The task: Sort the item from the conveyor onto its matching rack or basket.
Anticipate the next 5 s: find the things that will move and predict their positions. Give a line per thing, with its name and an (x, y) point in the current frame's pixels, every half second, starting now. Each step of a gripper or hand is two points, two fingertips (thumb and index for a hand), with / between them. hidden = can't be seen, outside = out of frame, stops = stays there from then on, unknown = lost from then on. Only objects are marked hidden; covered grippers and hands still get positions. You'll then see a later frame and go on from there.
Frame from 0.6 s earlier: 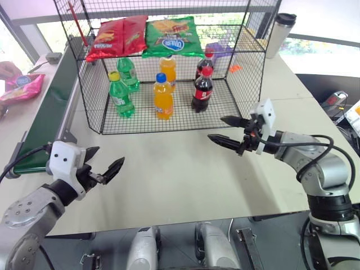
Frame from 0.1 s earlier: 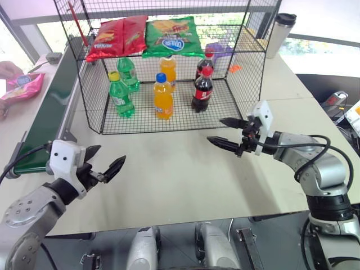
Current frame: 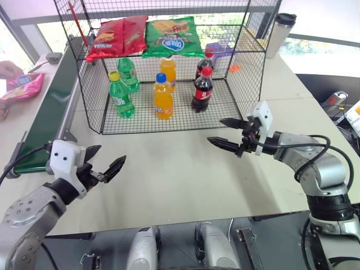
pink chip bag: (24, 87) (22, 81) (20, 74) (57, 56) (64, 66) (54, 85) (47, 105) (42, 122) (40, 117) (41, 100) (64, 97)
left gripper: (102, 146)/(126, 155) (104, 145)/(129, 155) (107, 144)/(131, 154) (106, 143)/(130, 153) (85, 142)/(112, 150) (47, 133)/(65, 146) (19, 121)/(22, 141) (29, 120)/(30, 137) (27, 121)/(28, 127) (27, 99)/(29, 106) (32, 85)/(34, 92)
right gripper: (219, 121)/(207, 138) (219, 121)/(206, 139) (218, 122)/(205, 140) (218, 121)/(205, 140) (212, 116)/(200, 134) (196, 111)/(187, 133) (180, 107)/(174, 135) (182, 107)/(175, 134) (185, 105)/(177, 131) (193, 96)/(185, 118) (206, 78)/(196, 98)
hand on the left: (7, 101)/(10, 106) (5, 95)/(8, 100) (3, 89)/(6, 94) (41, 62)/(45, 66) outside outside outside outside outside outside outside
hand on the right: (13, 76)/(24, 74) (13, 69)/(22, 67) (12, 62)/(21, 60) (49, 41)/(56, 38) outside outside outside outside outside outside outside

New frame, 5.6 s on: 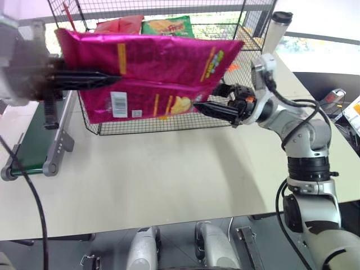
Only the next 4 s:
pink chip bag: (147, 76) (170, 77) (188, 76) (224, 67) (222, 49) (219, 32) (217, 25) (216, 32) (217, 33)
left gripper: (119, 73)/(122, 79) (121, 73)/(127, 84) (115, 70)/(124, 88) (109, 77)/(121, 99) (118, 83)/(131, 104) (126, 89)/(141, 108) (132, 94)/(148, 112) (133, 97)/(149, 114) (132, 100)/(148, 116)
right gripper: (201, 86)/(193, 105) (203, 82)/(197, 97) (210, 82)/(206, 90) (235, 73)/(232, 78) (227, 53)/(225, 58) (220, 32)/(219, 38) (215, 23)/(215, 29) (215, 29)/(214, 39) (215, 32)/(212, 50)

